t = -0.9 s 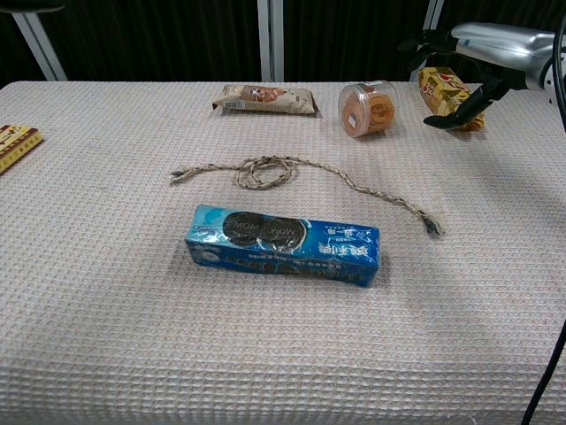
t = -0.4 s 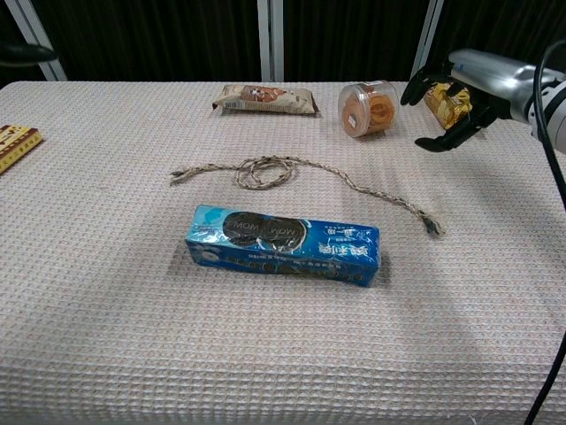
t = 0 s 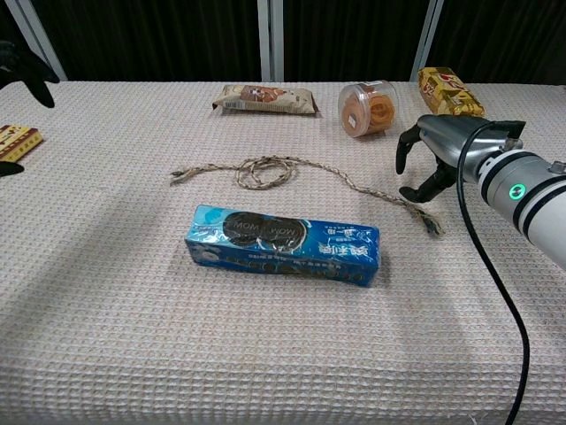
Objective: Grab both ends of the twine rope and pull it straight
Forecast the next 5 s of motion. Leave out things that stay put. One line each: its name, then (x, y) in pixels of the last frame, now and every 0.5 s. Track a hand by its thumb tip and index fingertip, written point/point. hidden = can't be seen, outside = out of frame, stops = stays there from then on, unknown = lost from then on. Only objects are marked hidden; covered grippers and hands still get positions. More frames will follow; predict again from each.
twine rope: (294, 174) (294, 174) (294, 174) (307, 165) (319, 159) (320, 158) (320, 158) (320, 158) (315, 132) (308, 118) (304, 139)
left robot hand: (24, 168)/(52, 107) (9, 178)/(36, 116) (4, 175)/(31, 114) (79, 154)/(99, 105) (164, 151)/(176, 120) (217, 172)/(221, 156) (216, 171)/(218, 163) (212, 166)/(213, 161) (153, 141)/(153, 136) (73, 134)/(73, 130) (53, 151)/(54, 147)
right robot hand: (400, 189)/(399, 174) (377, 197)/(379, 189) (374, 195)/(378, 190) (415, 151)/(418, 146) (446, 121)/(450, 116) (450, 118)/(453, 114) (452, 118)/(455, 114) (455, 120)/(458, 116) (499, 103)/(503, 98) outside outside

